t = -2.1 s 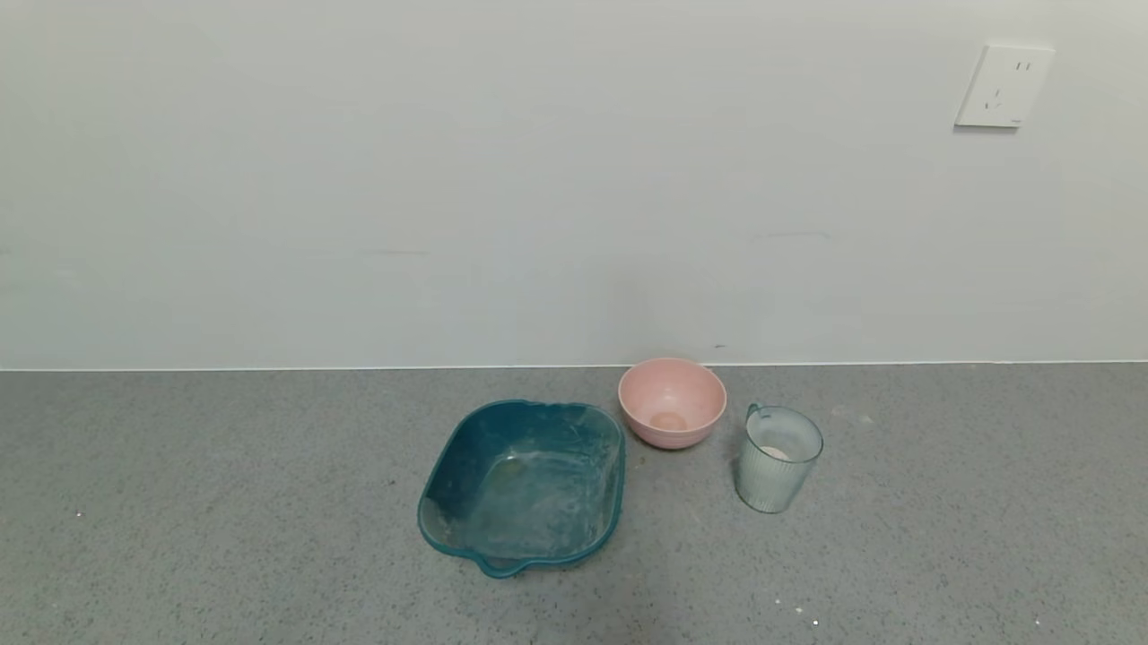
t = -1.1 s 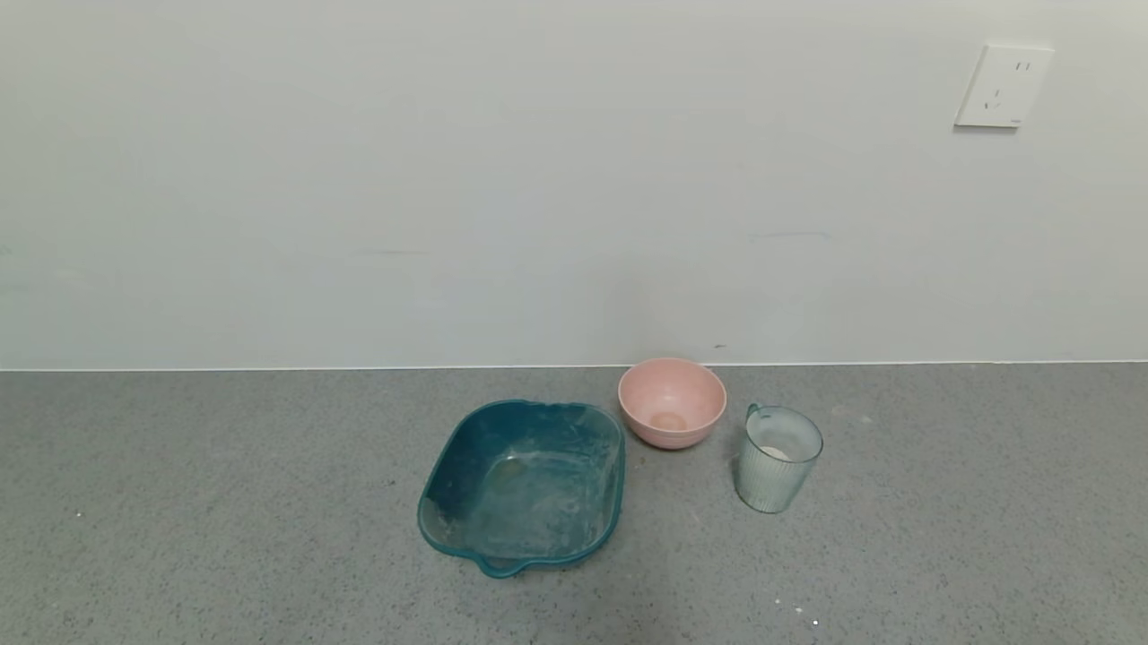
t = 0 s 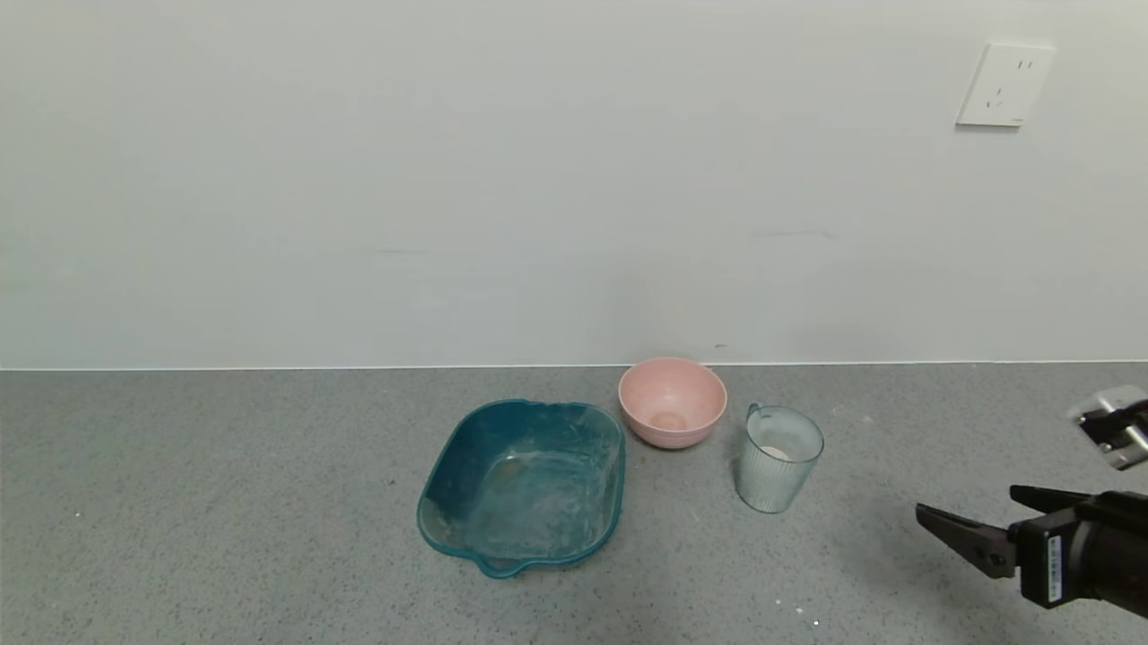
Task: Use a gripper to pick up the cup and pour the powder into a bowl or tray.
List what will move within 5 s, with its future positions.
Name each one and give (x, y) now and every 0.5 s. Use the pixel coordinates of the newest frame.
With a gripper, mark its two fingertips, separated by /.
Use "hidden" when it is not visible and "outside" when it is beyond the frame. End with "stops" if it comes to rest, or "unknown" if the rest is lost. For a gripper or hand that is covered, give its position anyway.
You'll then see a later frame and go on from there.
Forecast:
translucent cup: (777, 459) (777, 459) (777, 459) (777, 459) (777, 459) (777, 458) (777, 454) (779, 451) (780, 448) (781, 445) (787, 436)
white powder: (771, 473) (771, 473) (771, 473) (771, 473) (771, 473) (771, 472) (771, 469) (774, 465) (775, 462) (776, 460) (782, 451)
robot's right gripper: (923, 512)/(1012, 492) (842, 518)/(919, 495) (792, 506)/(865, 484) (767, 507)/(837, 486) (754, 496)/(821, 478) (743, 477)/(808, 461) (738, 464)/(802, 449) (736, 459)/(796, 445) (741, 458)/(791, 446) (743, 456)/(793, 443) (749, 449)/(800, 436)

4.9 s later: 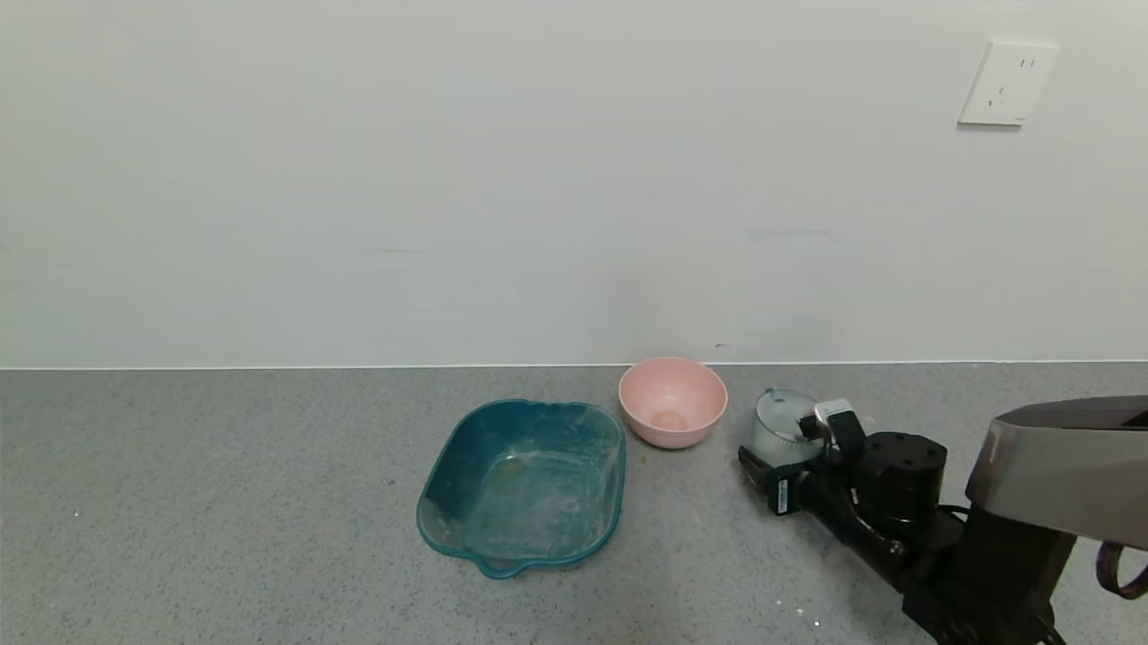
translucent cup: (784, 443) (795, 417) (800, 363) (760, 330) (699, 338) (669, 354) (647, 370) (634, 377) (629, 379) stops
white powder: (778, 457) (790, 432) (799, 379) (764, 350) (706, 356) hidden hidden hidden hidden hidden (612, 401)
robot's right gripper: (747, 452)/(797, 439) (762, 434)/(815, 417) (772, 383)/(826, 354) (736, 360)/(785, 320) (686, 374)/(725, 325) (667, 386)/(698, 335) (652, 397)/(671, 343) (647, 393)/(653, 335) (647, 399)/(640, 342) (647, 399)/(629, 344) (652, 391)/(629, 338)

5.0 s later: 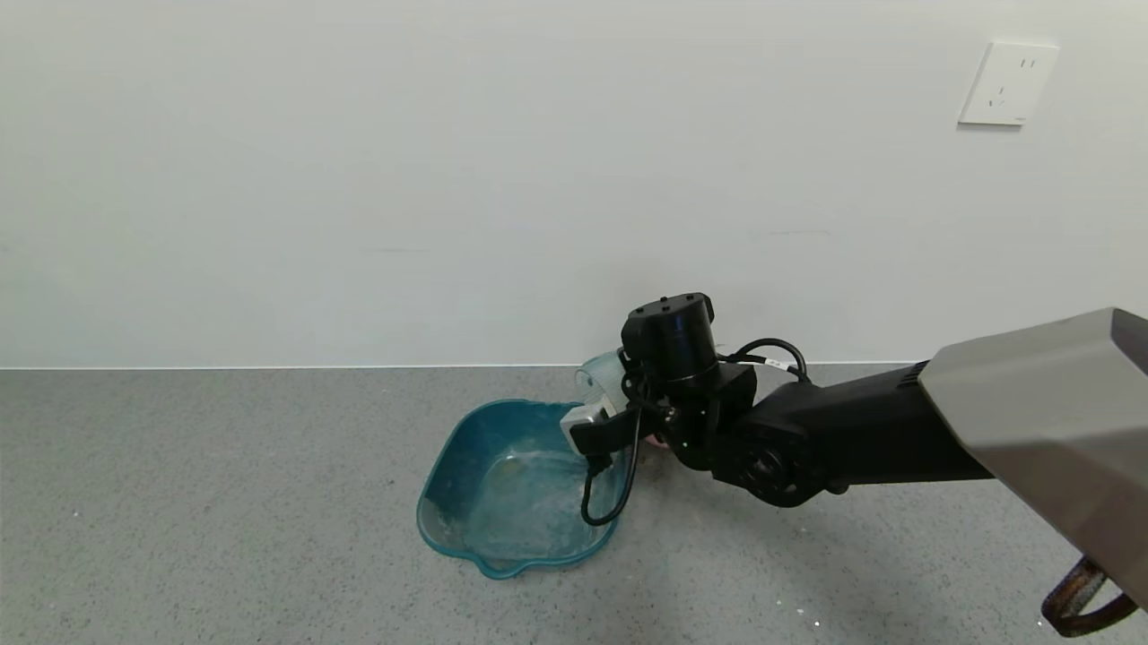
translucent cup: (626, 383) (625, 383) (620, 384) (618, 386) (616, 386) (613, 384) (609, 381) (618, 370) (634, 354) (650, 338) (703, 339)
white powder: (612, 401) (608, 405) (601, 420) (587, 468) (581, 488) stops
robot's right gripper: (652, 391)/(629, 338) (654, 388)/(628, 336) (653, 388)/(624, 337) (650, 390)/(620, 340) (649, 391)/(618, 340) (647, 390)/(617, 340) (646, 383)/(619, 331) (636, 402)/(627, 342) (628, 403)/(641, 339) (645, 377)/(684, 319) (693, 362)/(757, 323)

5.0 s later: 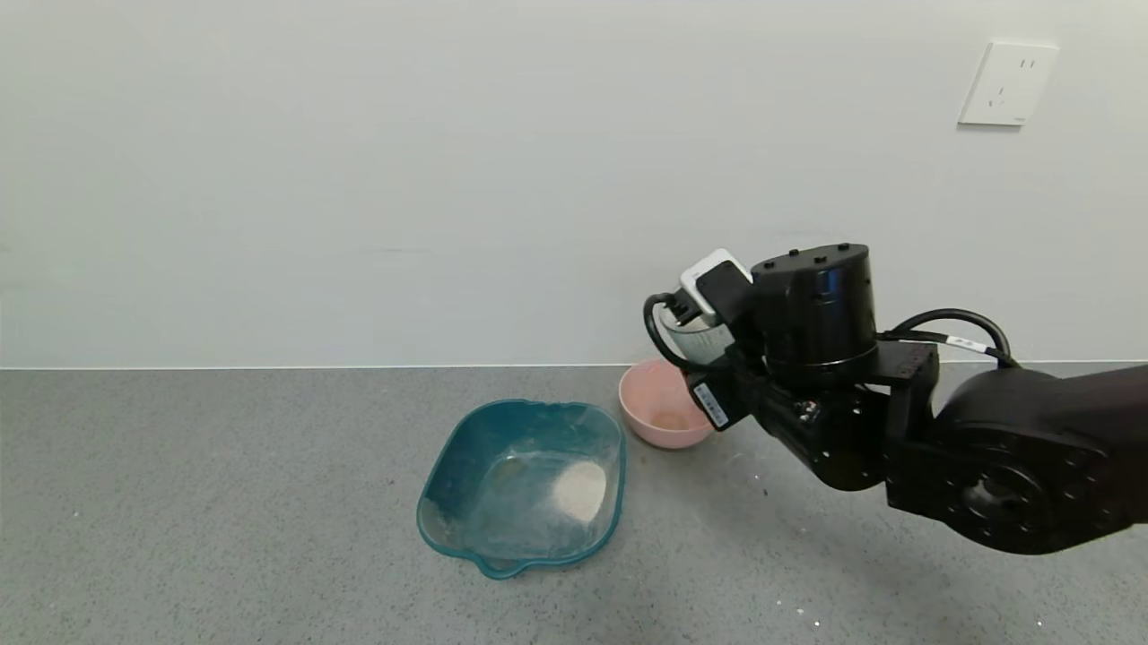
translucent cup: (703, 339) (803, 364) (848, 398) (857, 407) (851, 415) (839, 425) (831, 431) stops
robot's right gripper: (693, 362)/(757, 323) (759, 387)/(837, 376) (799, 408)/(874, 412) (815, 420)/(882, 428) (815, 415)/(877, 419) (808, 425)/(866, 428) (798, 431)/(854, 433) (793, 436)/(849, 437) (789, 439)/(854, 440) (788, 451)/(858, 449) (821, 463)/(900, 455)

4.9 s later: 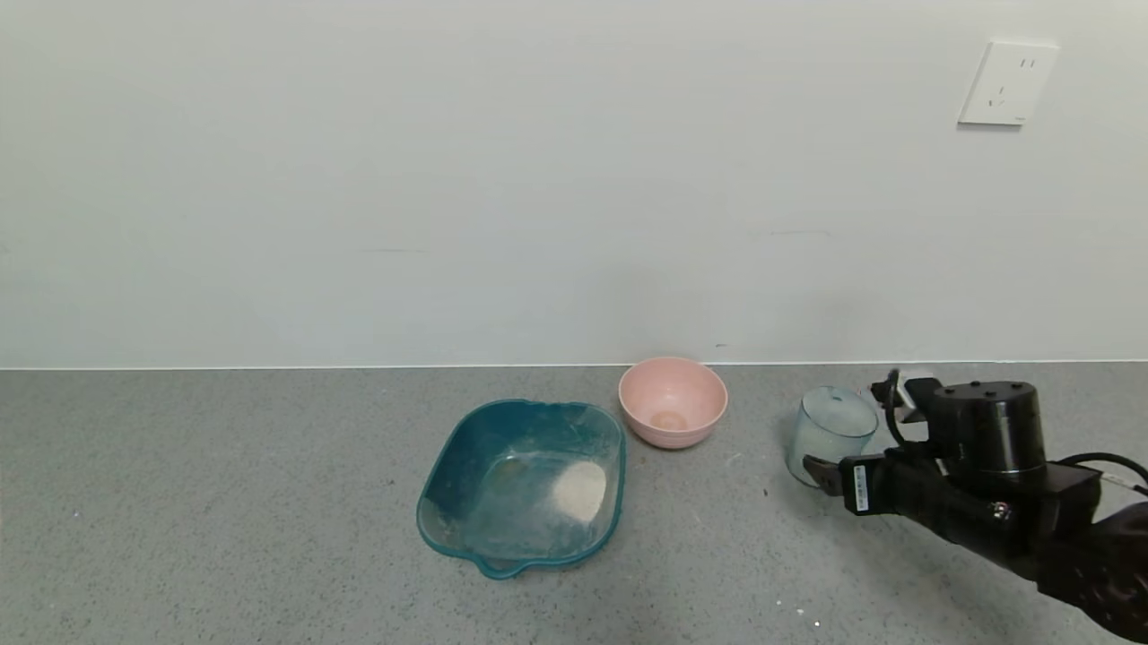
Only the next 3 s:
robot's right gripper: (812, 461)/(889, 454) (939, 504)/(1039, 488) outside outside outside outside outside

